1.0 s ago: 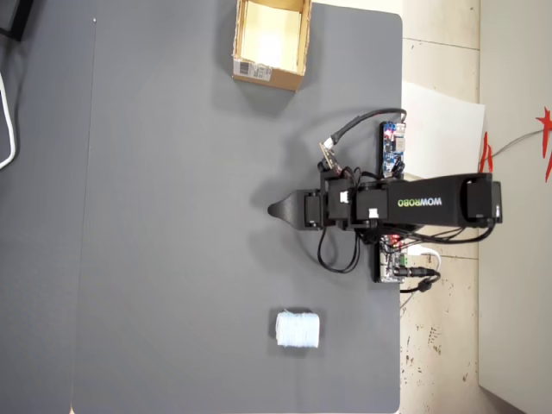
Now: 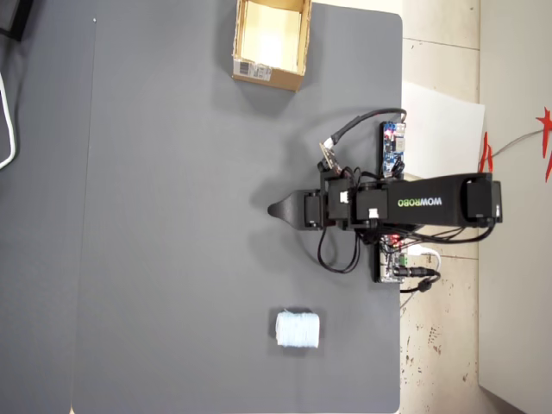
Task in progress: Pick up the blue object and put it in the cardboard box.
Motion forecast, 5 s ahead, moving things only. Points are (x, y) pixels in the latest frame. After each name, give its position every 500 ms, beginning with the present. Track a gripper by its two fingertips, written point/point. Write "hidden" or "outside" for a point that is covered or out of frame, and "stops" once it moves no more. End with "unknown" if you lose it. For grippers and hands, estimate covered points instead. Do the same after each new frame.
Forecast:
light blue thread spool: (298, 329) (298, 329) (298, 329) (298, 329) (298, 329) (298, 329) (298, 329) (298, 329) (298, 327) hidden (281, 312)
black robot gripper: (267, 210)/(272, 210) (267, 210)/(272, 210) (267, 210)/(272, 210) (267, 208)/(272, 209) (268, 219)/(272, 219) (270, 255)/(273, 253) (273, 306)/(279, 279) (285, 348)/(287, 299) (292, 354)/(291, 308) (292, 339)/(292, 309) (277, 332)/(282, 300)

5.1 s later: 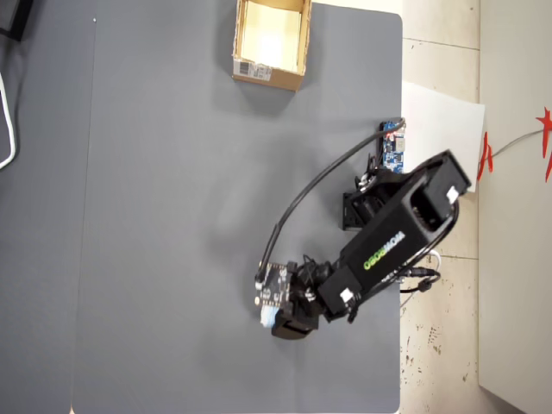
light blue thread spool: (281, 312) (248, 263) (241, 160) (263, 79) (276, 56) (272, 23) (270, 28) (279, 32) stops
black robot gripper: (273, 331)/(279, 298) (230, 266)/(253, 256) (230, 143)/(248, 160) (261, 52)/(269, 85) (281, 28)/(281, 66) (278, 3)/(277, 37) (271, 5)/(273, 46) (243, 50)/(251, 84) (239, 184)/(243, 186) (255, 197)/(259, 198) (267, 207)/(272, 208)

